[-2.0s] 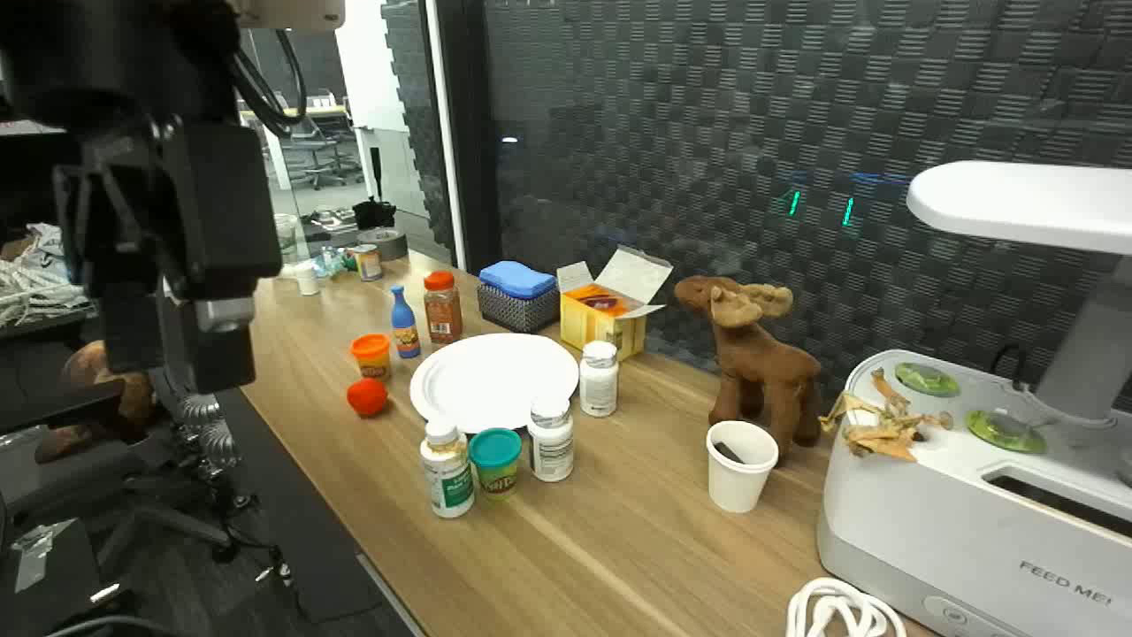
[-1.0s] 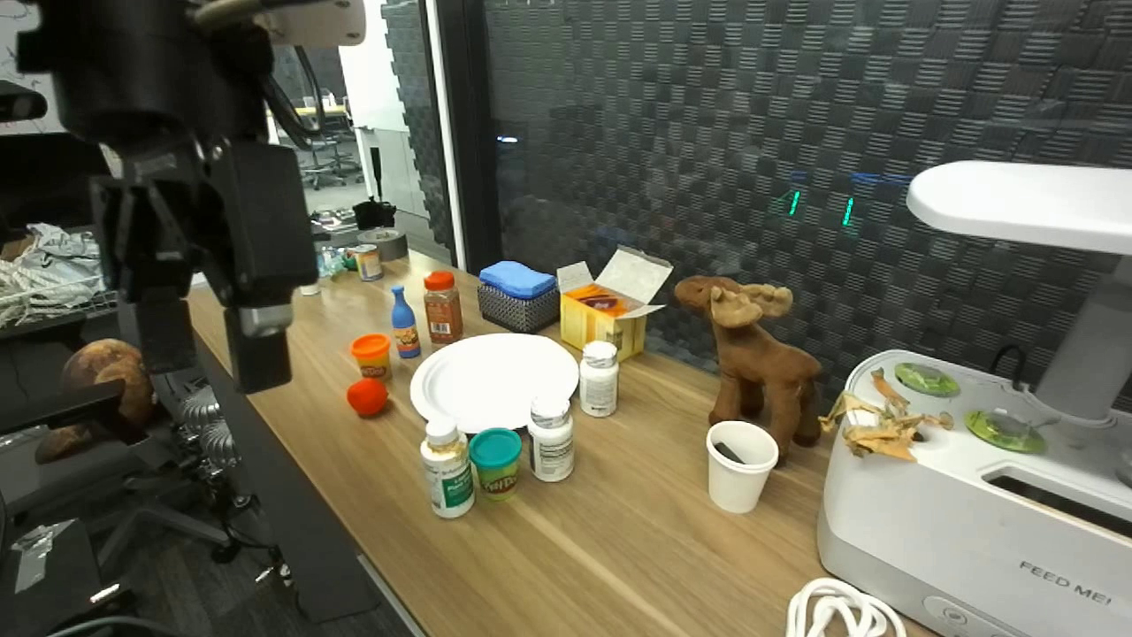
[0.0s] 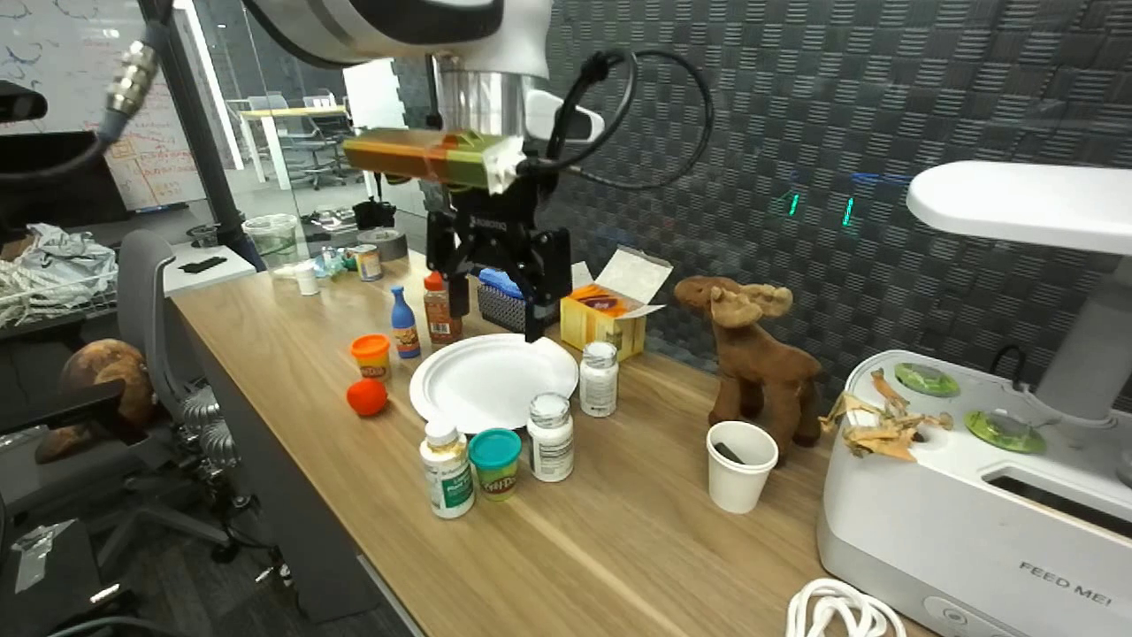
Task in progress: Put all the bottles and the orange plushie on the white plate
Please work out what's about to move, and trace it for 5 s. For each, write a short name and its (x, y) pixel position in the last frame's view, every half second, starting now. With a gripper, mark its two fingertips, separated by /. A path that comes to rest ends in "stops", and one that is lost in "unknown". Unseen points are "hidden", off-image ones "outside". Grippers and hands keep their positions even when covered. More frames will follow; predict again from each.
small white pill bottle: (600, 379) (600, 379) (600, 379) (600, 379) (594, 364) (584, 338) (542, 334) (530, 347) stops
gripper: (533, 339)/(463, 318) (579, 356)/(515, 335) (609, 357)/(546, 339) (621, 367)/(574, 353) (620, 367)/(590, 359) (609, 326)/(580, 322) (552, 313)/(525, 311) (540, 333)/(513, 330) (546, 324)/(521, 321) (553, 320)/(511, 314) (578, 307)/(525, 299)

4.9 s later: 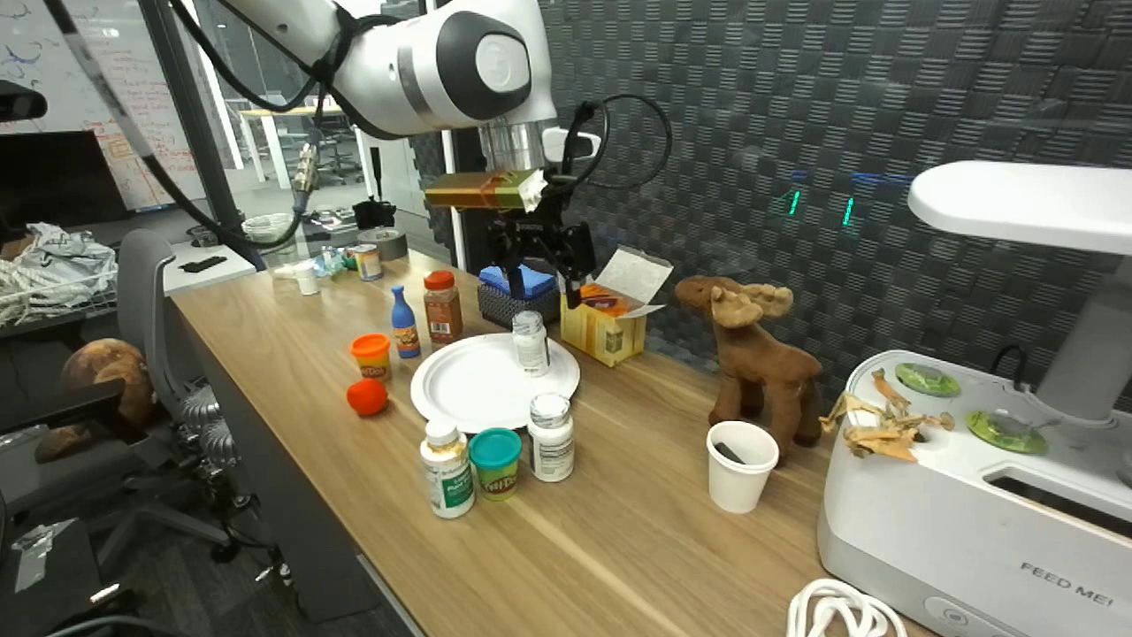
white pill bottle with black text: (550, 437) (550, 437) (550, 437) (550, 437) (550, 437) (550, 437) (548, 420) (540, 386) (526, 371) (516, 360) (522, 361)
gripper: (574, 307)/(521, 299) (581, 342)/(522, 328) (566, 415)/(507, 386) (568, 427)/(512, 392) (568, 431)/(514, 392) (569, 438)/(521, 403) (564, 413)/(539, 396) (538, 349)/(513, 336) (501, 339)/(476, 331) (532, 337)/(506, 331) (542, 338)/(516, 332)

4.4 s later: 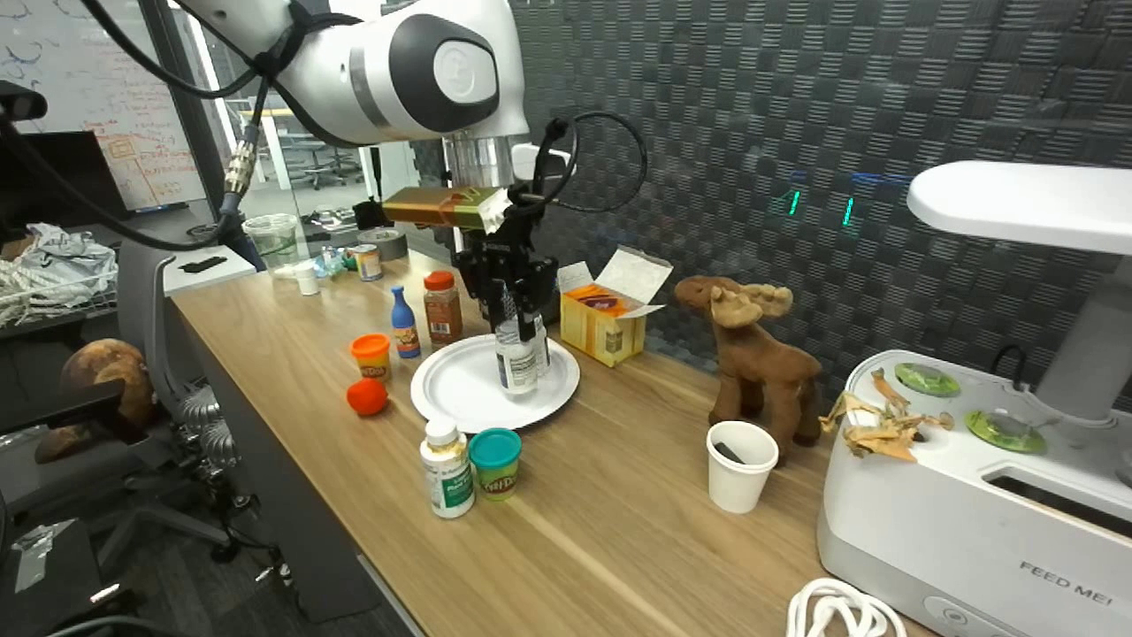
white bottle with green label: (447, 469) (447, 469) (447, 469) (447, 469) (447, 469) (447, 469) (447, 469) (447, 469) (447, 471) (426, 472) (414, 436)
gripper: (527, 339)/(501, 333) (541, 337)/(515, 331) (545, 343)/(520, 336) (548, 347)/(511, 335) (565, 318)/(512, 305) (542, 343)/(492, 320) (492, 425)/(452, 385) (474, 451)/(438, 406) (454, 454)/(439, 431) (443, 453)/(432, 436) (403, 401)/(390, 390)

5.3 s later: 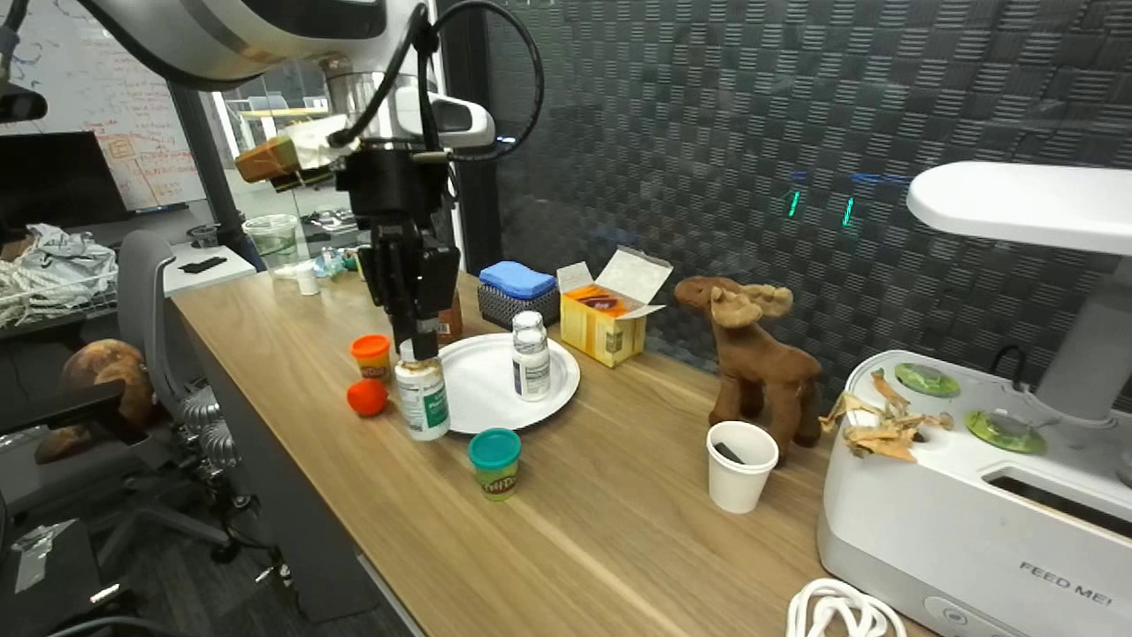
white bottle with green label: (421, 391) (463, 378) (492, 372) (502, 378) (504, 380) (504, 380) (504, 380) (504, 380) (504, 380) (504, 380) hidden
gripper: (427, 357)/(411, 352) (474, 348)/(456, 345) (498, 344)/(481, 340) (507, 358)/(490, 355) (517, 352)/(483, 347) (530, 309)/(475, 303) (512, 370)/(456, 349) (511, 371)/(454, 351) (509, 393)/(454, 368) (519, 444)/(466, 409) (505, 487)/(458, 443)

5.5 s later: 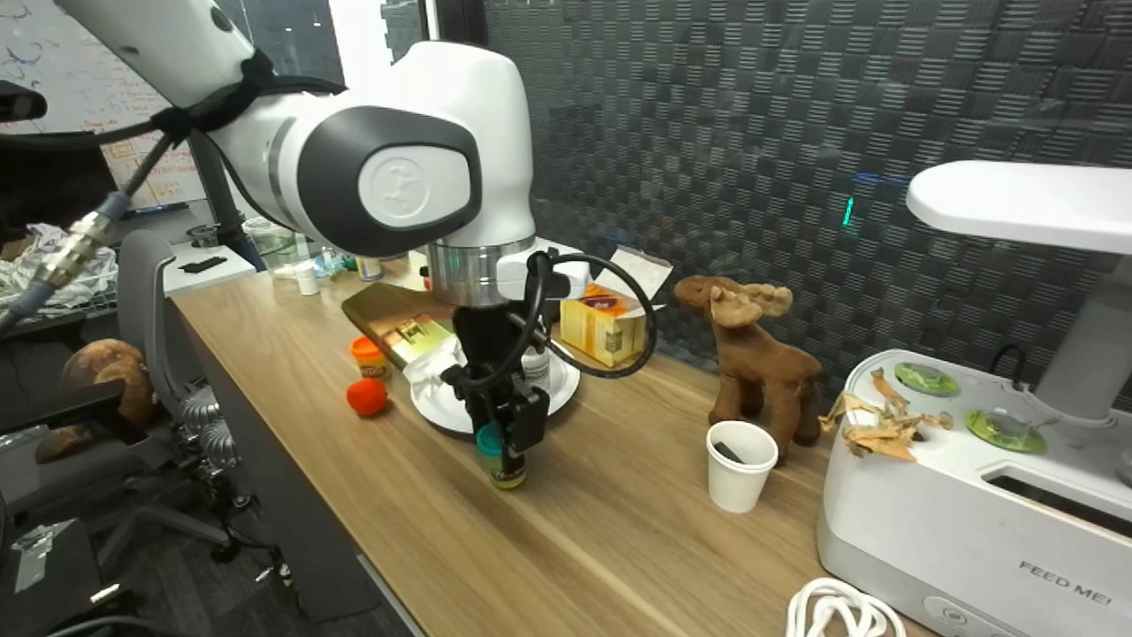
Play-Doh tub with teal lid: (502, 455) (475, 428) (437, 399) (428, 386) (437, 381) (443, 383) (453, 386) stops
gripper: (512, 469)/(485, 445) (489, 445)/(467, 423) (434, 400)/(413, 385) (434, 397)/(412, 382) (445, 386)/(423, 370) (450, 392)/(429, 376) (455, 395)/(431, 377) (458, 387)/(419, 359) (411, 363)/(373, 338) (368, 358)/(324, 339) (365, 362)/(317, 347)

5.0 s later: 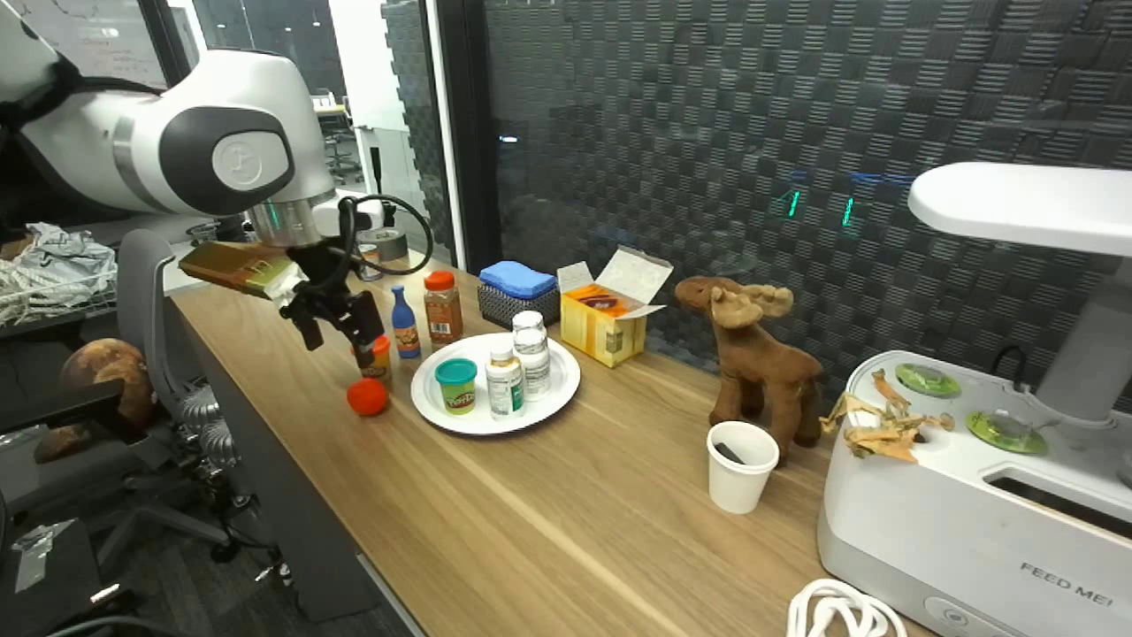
Play-Doh tub with orange lid: (371, 356) (372, 356) (375, 357) (378, 337) (413, 327) (439, 325) (468, 333) (485, 341) stops
gripper: (365, 362)/(317, 347) (390, 352)/(341, 339) (391, 356)/(363, 350) (393, 335)/(366, 330) (431, 320)/(405, 318) (454, 319)/(428, 317) (483, 330)/(458, 327) (498, 335)/(471, 331) (492, 314)/(451, 308) (485, 266)/(446, 267) (443, 291)/(406, 284)

